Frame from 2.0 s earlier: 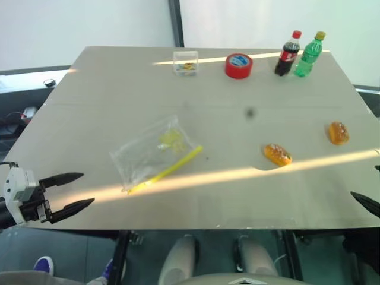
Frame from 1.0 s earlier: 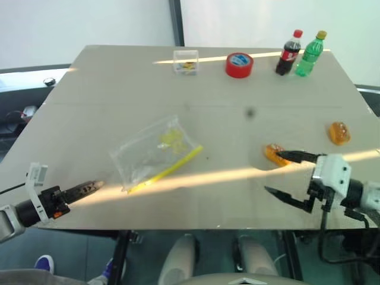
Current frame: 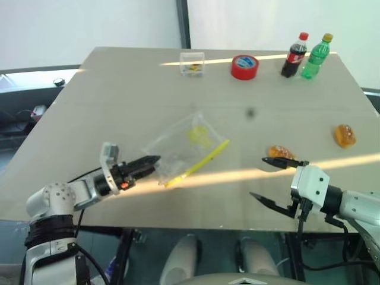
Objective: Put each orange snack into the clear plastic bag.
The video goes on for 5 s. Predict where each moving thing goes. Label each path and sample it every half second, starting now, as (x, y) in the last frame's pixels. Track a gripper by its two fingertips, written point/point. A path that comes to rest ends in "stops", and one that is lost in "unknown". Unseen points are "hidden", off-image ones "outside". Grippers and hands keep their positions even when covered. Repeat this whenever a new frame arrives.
clear plastic bag with yellow zip: (186, 149) (200, 142) (212, 134) (224, 126) (218, 115) (209, 109) (214, 104) (221, 98) (212, 100) (209, 102) (209, 101)
orange bread roll: (283, 157) (283, 157) (283, 157) (283, 157) (283, 157) (283, 157) (279, 155) (276, 153) (273, 151) stops
orange bread roll: (346, 137) (346, 137) (346, 138) (346, 138) (345, 137) (343, 137) (340, 133) (338, 129) (334, 127) stops
left gripper: (161, 157)/(156, 169) (180, 149)/(174, 158) (195, 138)/(191, 145) (210, 128)/(207, 132) (205, 113)/(203, 118) (199, 107)/(197, 112) (198, 99)/(204, 112) (199, 90)/(215, 113) (210, 93)/(214, 107) (213, 101)/(212, 109) (206, 103)/(208, 107)
right gripper: (261, 159)/(249, 192) (259, 153)/(246, 184) (256, 146)/(242, 177) (252, 140)/(239, 169) (241, 128)/(232, 150) (229, 118)/(226, 132) (235, 102)/(231, 113) (243, 84)/(239, 91) (233, 84)/(229, 93) (230, 87)/(226, 95) (231, 88)/(227, 96)

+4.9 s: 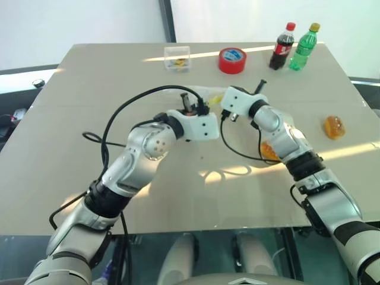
clear plastic bag with yellow zip: (208, 101) (209, 103) (210, 103) (204, 98) (205, 106) (202, 112) (199, 115) (198, 115) (197, 110) (200, 111) (203, 117)
orange bread roll: (273, 151) (273, 151) (273, 151) (273, 151) (273, 151) hidden hidden hidden (273, 151) (264, 138) (240, 128)
left gripper: (205, 103)/(208, 107) (208, 103)/(208, 108) (207, 103)/(206, 107) (194, 98)/(195, 101) (192, 109)/(192, 112) (191, 118)/(192, 121) (190, 125)/(191, 128) (187, 125)/(188, 128) (184, 122)/(185, 125) (185, 123)/(186, 126) (190, 132)/(192, 135)
right gripper: (230, 87)/(227, 96) (231, 89)/(227, 97) (232, 90)/(227, 98) (244, 101)/(240, 106) (230, 102)/(229, 105) (224, 105)/(221, 114) (225, 109)/(218, 127) (238, 119)/(229, 137) (270, 142)/(256, 153) (269, 135)/(257, 143) (247, 125)/(234, 134)

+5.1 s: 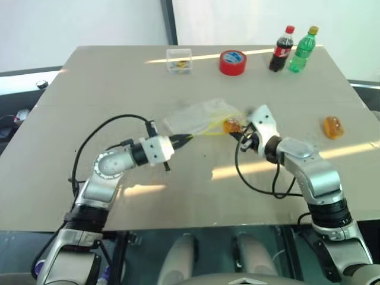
clear plastic bag with yellow zip: (204, 119) (203, 127) (206, 125) (210, 123) (211, 123) (209, 123) (207, 125) (202, 128) (206, 126) (205, 125) (206, 123)
orange bread roll: (235, 126) (215, 122) (218, 127) (217, 126) (217, 126) (216, 126) (216, 126) (212, 130) (214, 129) (214, 129) (216, 126)
orange bread roll: (333, 128) (334, 128) (336, 127) (337, 125) hidden (246, 133) (226, 138) (211, 134) (220, 137) (218, 133) (219, 129)
left gripper: (192, 134)/(193, 137) (198, 145)/(199, 148) (197, 139)/(198, 142) (195, 136)/(196, 139) (194, 135)/(195, 138) (193, 133)/(194, 136) (195, 133)/(196, 136) (197, 144)/(198, 147) (192, 137)/(193, 140) (190, 128)/(193, 130) (191, 124)/(192, 127)
right gripper: (242, 123)/(229, 132) (221, 119)/(211, 129) (275, 120)/(261, 129) (333, 119)/(316, 123) (349, 120)/(336, 123) (272, 130)/(261, 134) (233, 138)/(224, 144) (218, 131)/(209, 141) (236, 123)/(227, 136) (247, 132)/(243, 142) (245, 129)/(244, 133)

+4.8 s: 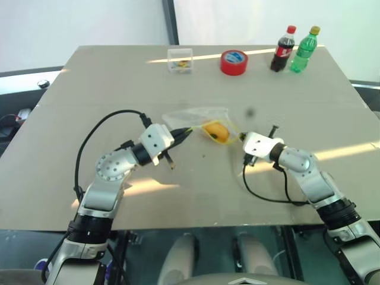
clear plastic bag with yellow zip: (204, 123) (209, 121) (208, 117) (207, 114) (207, 119) (207, 125) (207, 126) (206, 126) (207, 125) (211, 121) (216, 105)
orange bread roll: (214, 129) (220, 121) (214, 122) (208, 122) (205, 128) (206, 133) (206, 134) (206, 133) (206, 131) (212, 126) (223, 110)
orange bread roll: (218, 132) (219, 125) (214, 125) (210, 126) (209, 132) (209, 137) (209, 138) (209, 137) (209, 135) (216, 129) (225, 115)
left gripper: (191, 127)/(193, 130) (190, 119)/(192, 122) (188, 106)/(190, 109) (185, 93)/(187, 95) (189, 97)/(191, 99) (194, 106)/(196, 109) (195, 108)/(197, 111) (194, 107)/(195, 110) (191, 106)/(192, 109) (188, 103)/(189, 106) (185, 84)/(187, 88)
right gripper: (242, 134)/(240, 137) (251, 122)/(250, 126) (249, 112)/(244, 120) (247, 102)/(237, 115) (224, 95)/(216, 114) (204, 96)/(200, 114) (199, 101)/(198, 112) (199, 105)/(198, 110) (205, 106)/(205, 111) (224, 104)/(223, 109) (248, 84)/(246, 89)

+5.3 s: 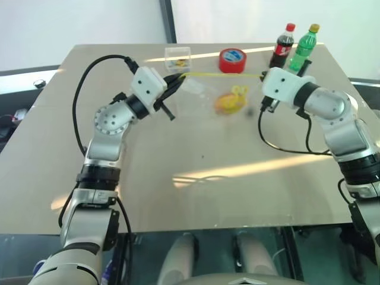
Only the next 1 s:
clear plastic bag with yellow zip: (219, 95) (218, 115) (215, 137)
orange bread roll: (230, 101) (230, 115) (229, 135)
orange bread roll: (231, 106) (230, 111) (227, 123)
left gripper: (183, 73)/(186, 77) (176, 111)/(181, 121) (166, 150)/(175, 169)
right gripper: (262, 72)/(260, 78) (270, 105)/(262, 117) (277, 141)/(262, 162)

